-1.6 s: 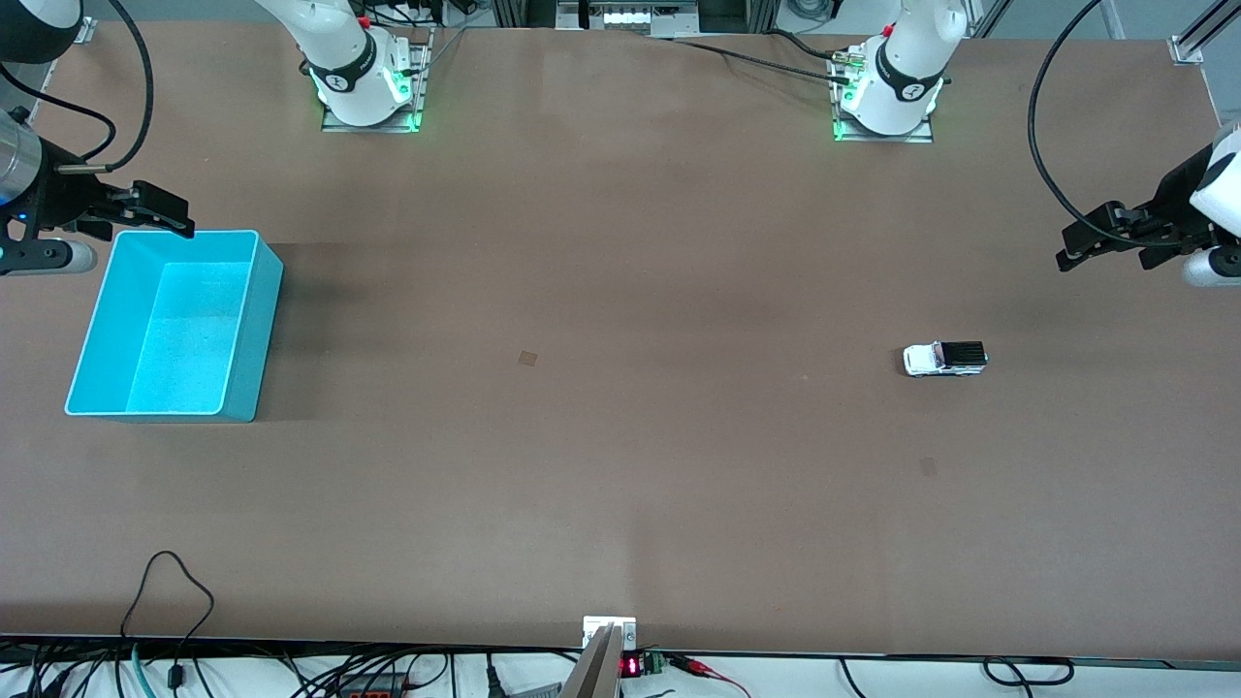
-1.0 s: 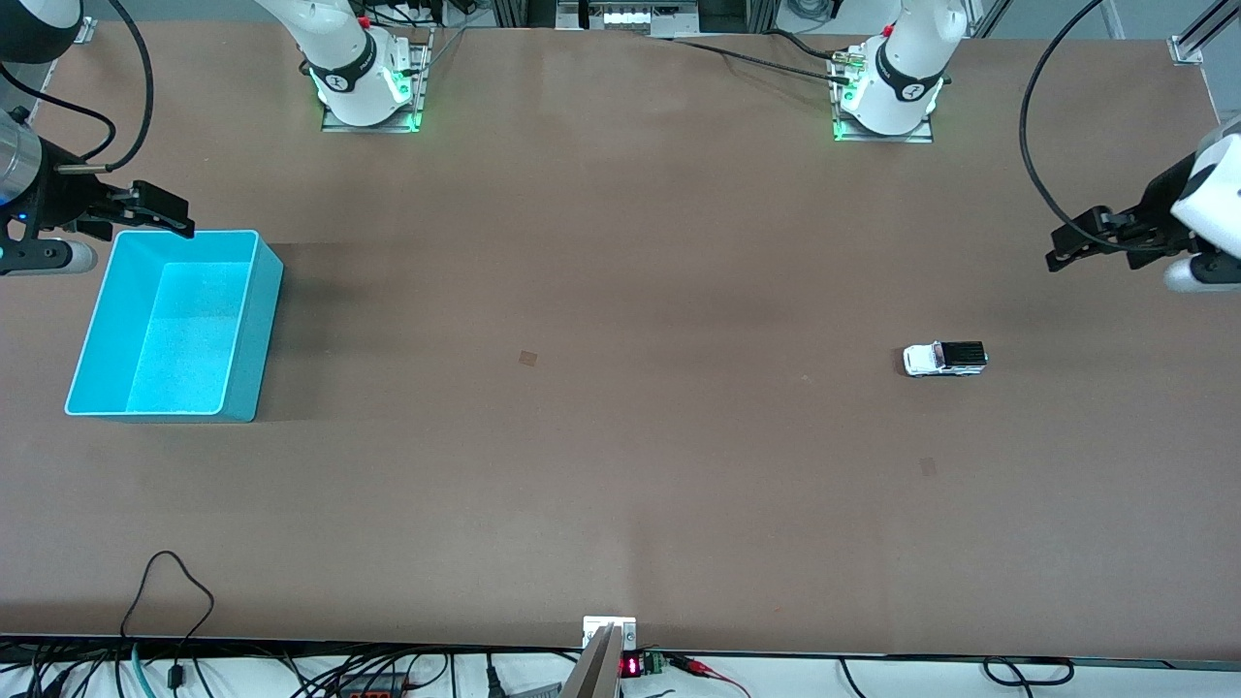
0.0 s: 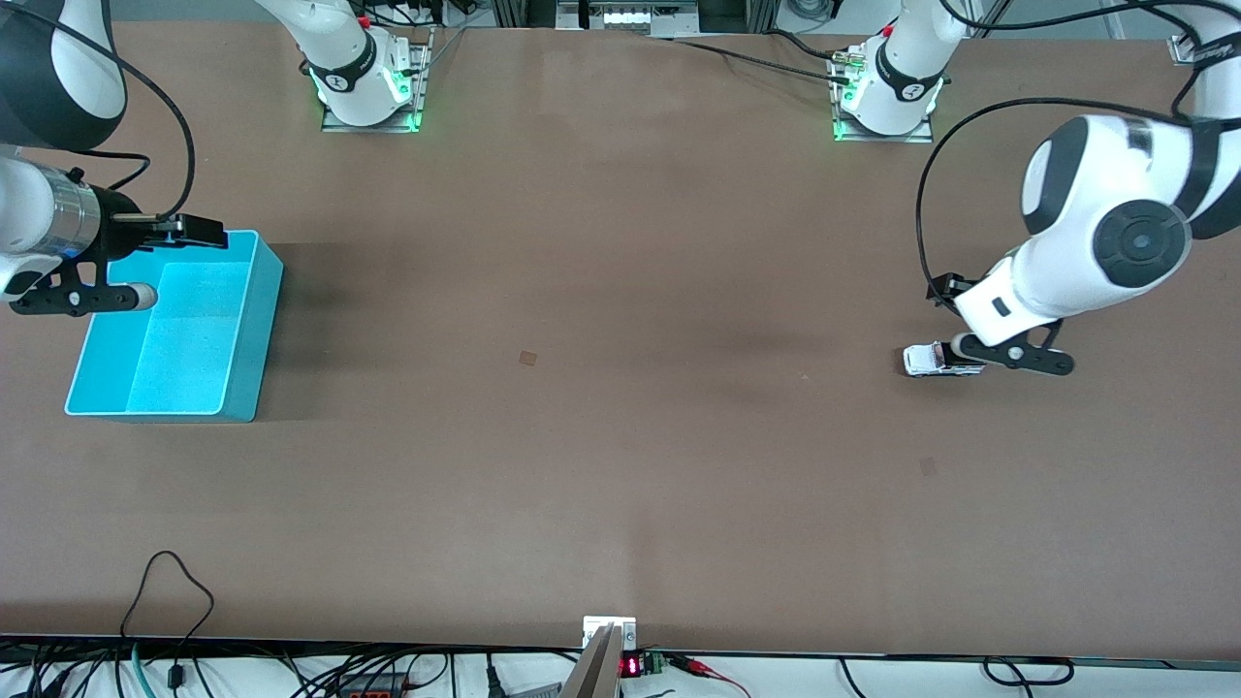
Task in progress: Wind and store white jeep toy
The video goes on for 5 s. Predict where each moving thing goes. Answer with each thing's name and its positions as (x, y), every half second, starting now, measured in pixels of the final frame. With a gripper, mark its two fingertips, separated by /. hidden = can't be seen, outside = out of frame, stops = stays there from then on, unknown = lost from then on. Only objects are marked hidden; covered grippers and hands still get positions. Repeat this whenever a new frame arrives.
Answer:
robot's left gripper: (940, 300)/(1004, 313) (943, 296)/(996, 328) (957, 304)/(989, 353) (959, 329)/(965, 382) (967, 331)/(970, 382) (960, 328)/(962, 378) (964, 326)/(968, 375) (957, 328)/(959, 376) (954, 330)/(955, 373) (951, 332)/(952, 372) (950, 341)/(951, 367)
robot's right gripper: (156, 245)/(224, 242) (164, 235)/(231, 232) (187, 227)/(251, 224) (203, 217)/(265, 213) (201, 228)/(263, 224) (209, 243)/(271, 239) stops

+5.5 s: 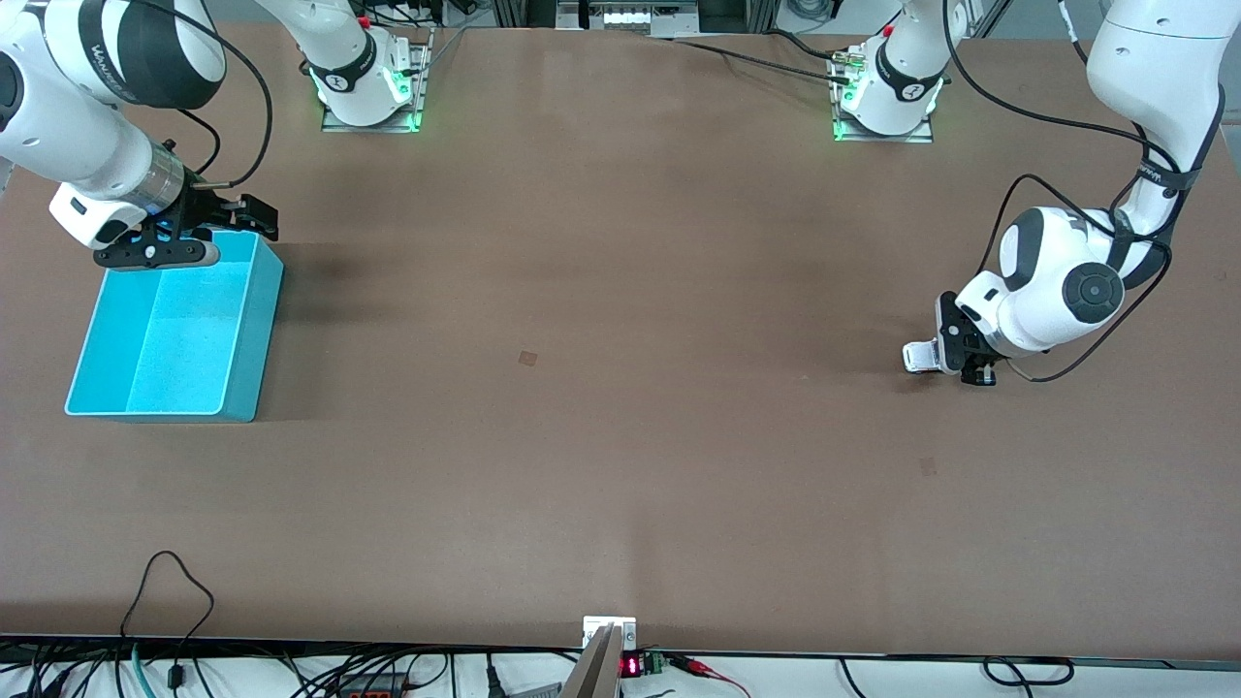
white jeep toy: (944, 357) (942, 359) (944, 358) (945, 357) (949, 357) (960, 357) (977, 357) (999, 357) (1021, 356) (1032, 355) (1033, 355)
robot's left gripper: (948, 342)/(951, 368) (946, 344)/(949, 371) (949, 345)/(950, 371) (949, 345)/(950, 371) (952, 345)/(953, 371) (962, 344)/(965, 371) (979, 344)/(982, 370) (1003, 343)/(1005, 370) (1023, 343)/(1025, 369) (1035, 342)/(1038, 368) (1038, 340)/(1041, 368)

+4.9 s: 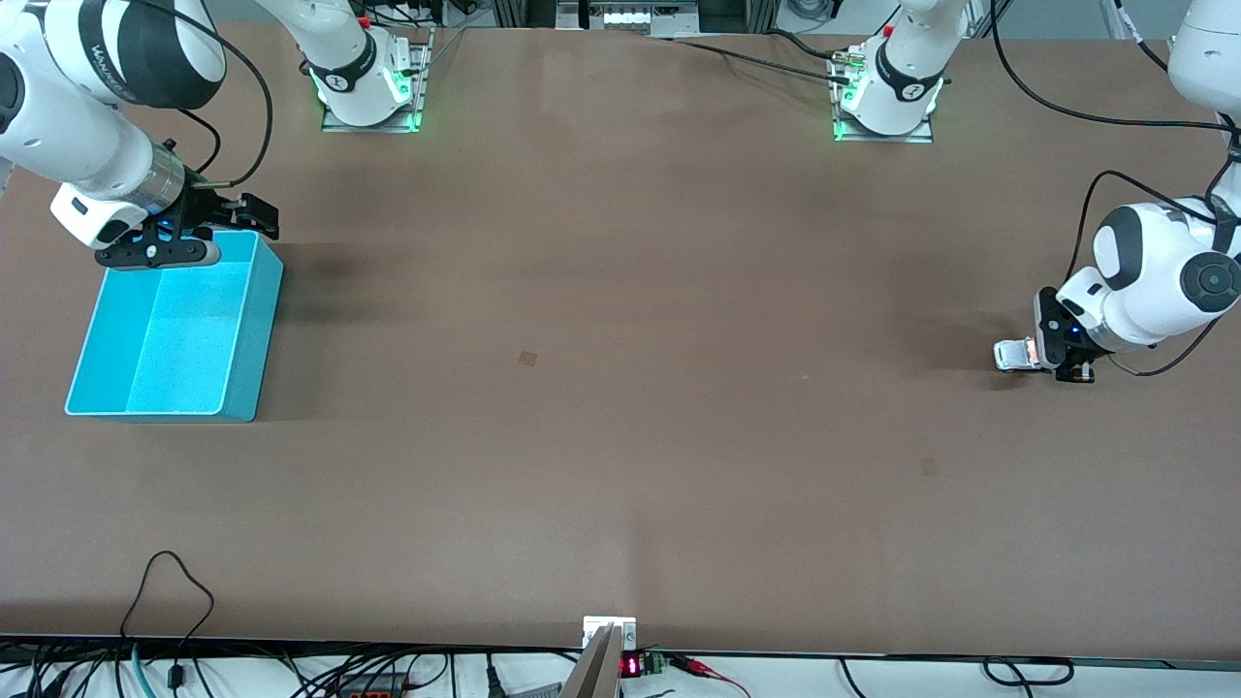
white jeep toy: (1035, 355) (1024, 355) (978, 355) (896, 355) (809, 355) (719, 355) (628, 354) (555, 353) (510, 353) stops
robot's left gripper: (1039, 342)/(1042, 368) (1031, 320)/(1034, 368) (1043, 315)/(1046, 366) (1029, 318)/(1031, 369) (999, 324)/(998, 375) (944, 327)/(948, 379) (907, 337)/(923, 389) (882, 346)/(921, 391) (913, 367)/(973, 399) (998, 376)/(1067, 392) (1043, 343)/(1113, 346)

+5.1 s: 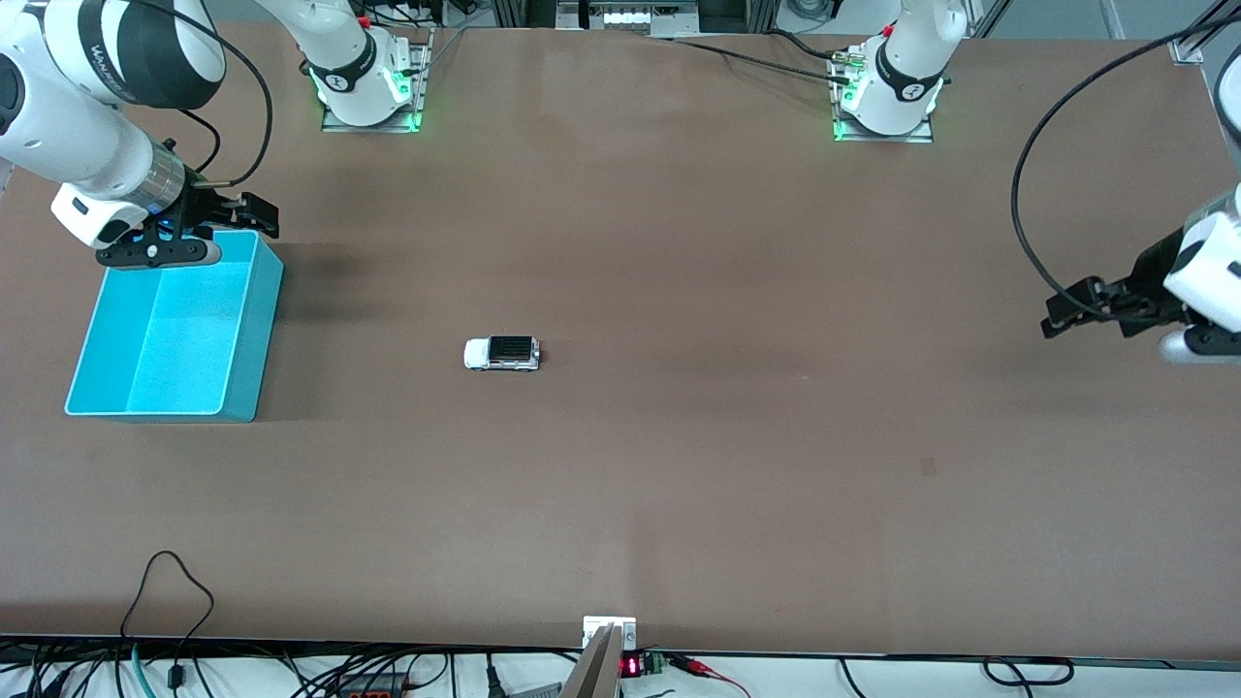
robot's left gripper: (1047, 330)/(1117, 331) (1060, 304)/(1132, 302) (1059, 301)/(1131, 298) (1065, 283)/(1139, 281) stops
robot's right gripper: (213, 236)/(274, 232) (227, 256)/(285, 231) (319, 289)/(361, 245) (392, 320)/(414, 268) (445, 349)/(455, 296) (470, 365)/(477, 314) (492, 369)/(494, 319) (499, 378)/(500, 329) (505, 379)/(504, 331) (506, 370)/(506, 344) (508, 371)/(509, 346)

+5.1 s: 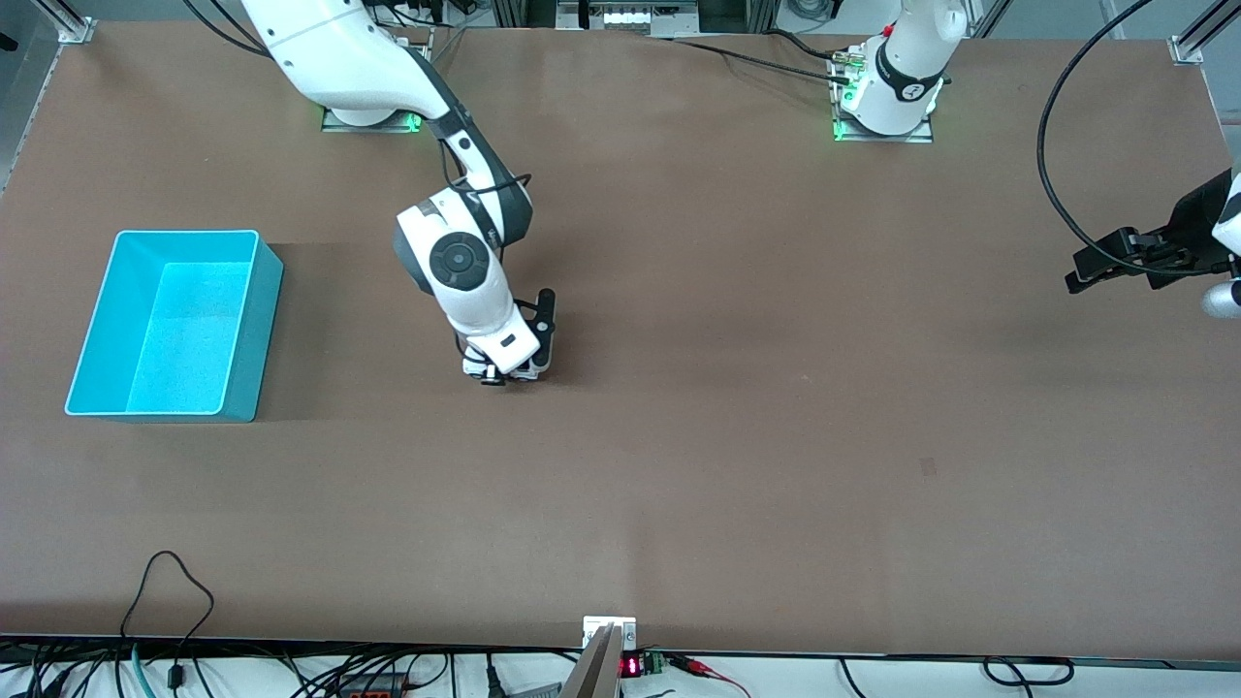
white jeep toy: (500, 361) (383, 359) (221, 349) (160, 322) (167, 312) (181, 324) (194, 329) (204, 332) stops
robot's right gripper: (503, 375)/(506, 349) (378, 386)/(393, 359) (208, 366)/(237, 344) (147, 328)/(180, 320) (152, 314)/(182, 314) (170, 329)/(198, 328) (183, 331)/(211, 331) (192, 333)/(219, 333) (200, 334)/(227, 333) (190, 333)/(233, 333) (182, 338)/(233, 337)

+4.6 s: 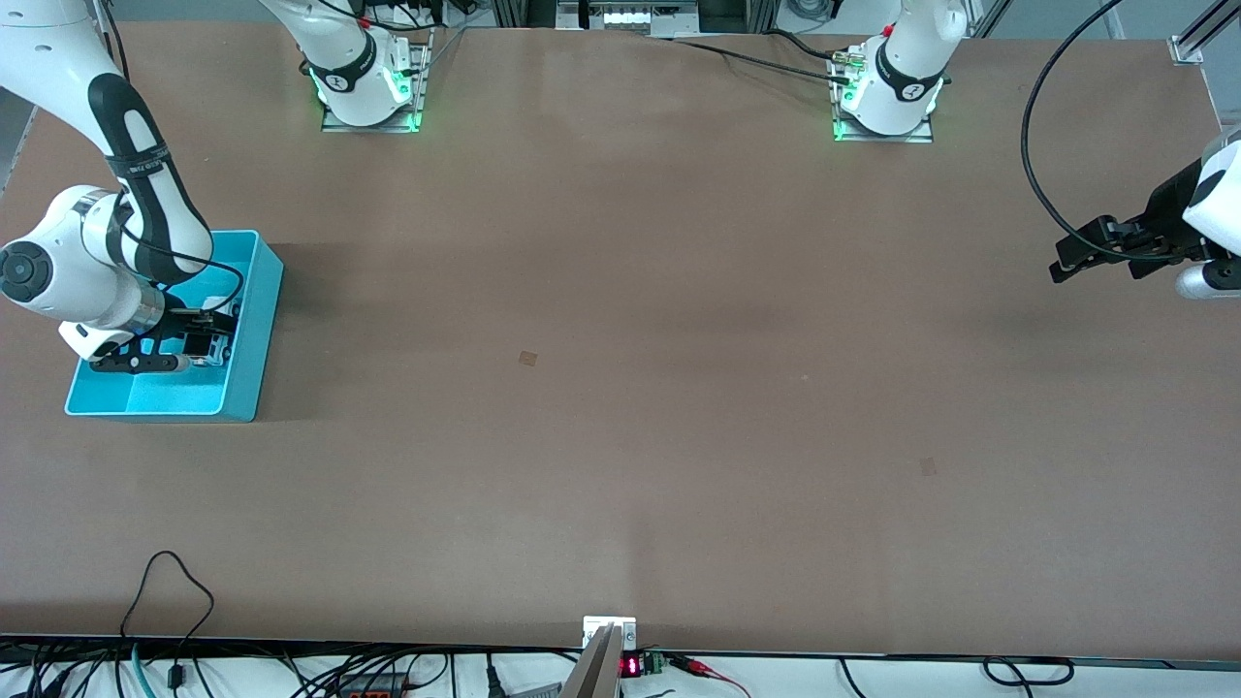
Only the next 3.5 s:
robot's right gripper: (186, 333)/(235, 333) (177, 339)/(228, 338) (127, 325)/(185, 322) (73, 295)/(141, 290) (11, 247)/(98, 236) (76, 232)/(155, 224) (101, 244)/(178, 237) (104, 251)/(181, 247)

